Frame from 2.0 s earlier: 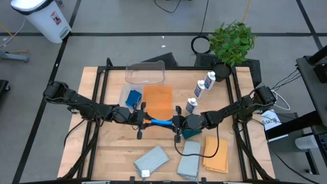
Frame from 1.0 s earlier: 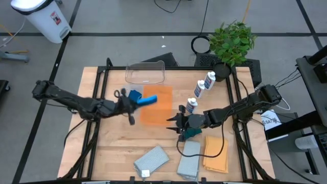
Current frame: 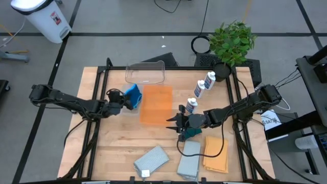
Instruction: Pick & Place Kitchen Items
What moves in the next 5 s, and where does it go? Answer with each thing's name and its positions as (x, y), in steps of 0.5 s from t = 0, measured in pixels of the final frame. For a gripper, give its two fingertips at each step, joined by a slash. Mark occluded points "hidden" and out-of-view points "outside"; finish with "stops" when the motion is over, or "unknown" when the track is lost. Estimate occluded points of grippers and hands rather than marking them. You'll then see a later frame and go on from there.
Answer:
blue sponge: (132, 93) (133, 95) (132, 96) (133, 96) (133, 97) stops
robot's left gripper: (131, 94)/(131, 94) (132, 97)/(132, 97) (131, 96)/(134, 98) (130, 96)/(136, 99) (132, 97)/(137, 101) (131, 96)/(136, 101) (128, 92)/(134, 97) (134, 96)/(139, 102) (133, 105)/(134, 114) (122, 97)/(124, 106) (119, 95)/(122, 103)

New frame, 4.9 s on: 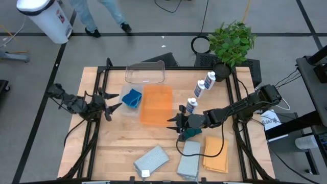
robot's left gripper: (119, 95)/(122, 103) (120, 99)/(121, 107) (123, 107)/(122, 116) (125, 109)/(123, 118) (128, 107)/(126, 116) stops
robot's right gripper: (166, 126)/(167, 121) (167, 126)/(167, 121) (166, 125)/(167, 120) (170, 123)/(170, 118) (183, 126)/(183, 121) (182, 122)/(182, 117) (186, 128)/(187, 121) (196, 124)/(199, 119) (195, 126)/(197, 122) (195, 125)/(197, 122) (192, 128)/(193, 125)

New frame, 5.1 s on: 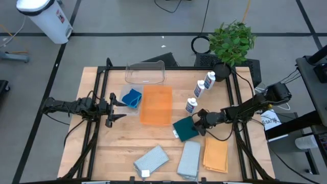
dark green sponge: (186, 129) (186, 128) (184, 125) (182, 125) (191, 125) (185, 118) (174, 127) (170, 128) stops
robot's left gripper: (128, 106)/(127, 115) (128, 106)/(127, 115) (127, 105)/(126, 114) (126, 102)/(124, 111) (125, 98)/(125, 105) (125, 98)/(125, 105) (126, 99)/(125, 106) (133, 107)/(131, 114) (148, 117)/(146, 126) (162, 125)/(161, 135) (166, 122)/(165, 132)
robot's right gripper: (192, 128)/(193, 126) (193, 128)/(193, 128) (190, 121)/(190, 121) (185, 125)/(185, 125) (196, 125)/(196, 125) (192, 115)/(192, 115) (179, 125)/(179, 125) (175, 125)/(175, 125) stops

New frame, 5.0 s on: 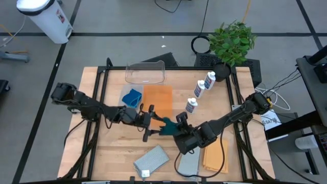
dark green sponge: (169, 127) (166, 131) (166, 130) (167, 127) (168, 125) (168, 124) (167, 124) (167, 127) (166, 128) (166, 121) (163, 119)
robot's left gripper: (166, 122)/(165, 132) (166, 127)/(162, 136) (164, 129)/(160, 137) (165, 124)/(163, 133) (165, 119)/(164, 128) (167, 121)/(165, 131) (167, 113)/(167, 122) (166, 119)/(165, 127) (166, 124)/(165, 125) (161, 116)/(161, 117) (160, 116)/(160, 117)
robot's right gripper: (175, 125)/(175, 125) (171, 128)/(171, 128) (169, 125)/(169, 125) (169, 121)/(169, 121) (171, 118)/(171, 118) (172, 117)/(172, 117) (172, 118)/(172, 118) (172, 120)/(172, 120) (172, 124)/(172, 124) (172, 121)/(174, 113) (166, 112)/(167, 104)

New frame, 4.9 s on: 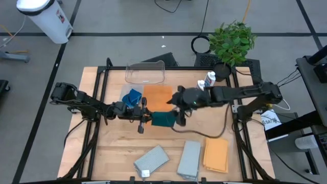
dark green sponge: (163, 119) (163, 119) (163, 119) (163, 119) (163, 120) (163, 120) (163, 122) (161, 119) (159, 116) (157, 113) (158, 111)
robot's left gripper: (160, 116)/(159, 117) (160, 115)/(160, 116) (160, 117)/(160, 117) (160, 115)/(159, 117) (152, 107)/(152, 116) (162, 112)/(160, 125) (163, 115)/(162, 123) (161, 114)/(161, 115) (157, 106)/(157, 107) (155, 111)/(155, 111) (156, 109)/(156, 110)
robot's right gripper: (166, 112)/(166, 103) (164, 117)/(164, 109) (168, 117)/(168, 112) (170, 115)/(169, 115) (170, 118)/(170, 118) (167, 119)/(167, 119) (167, 121)/(167, 121) (170, 120)/(170, 120) (177, 120)/(177, 120) (176, 119)/(176, 119) (174, 119)/(174, 119)

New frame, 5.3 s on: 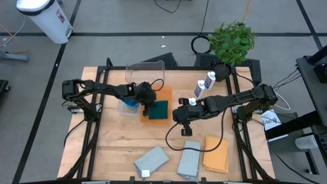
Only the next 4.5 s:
dark green sponge: (158, 110) (157, 103) stops
robot's left gripper: (156, 105)/(156, 106) (155, 97)/(156, 101) (154, 91)/(156, 100) (153, 92)/(156, 101) (156, 101)/(156, 104) (157, 102)/(157, 103) (143, 97)/(144, 99) (132, 101)/(132, 103) stops
robot's right gripper: (174, 119)/(174, 119) (174, 119)/(174, 119) (174, 119)/(174, 119) (173, 119)/(173, 119) (174, 120)/(174, 119) (175, 120)/(174, 119) (184, 127)/(184, 127) (187, 147)/(187, 146) (207, 143)/(208, 136) (216, 143)/(218, 136)

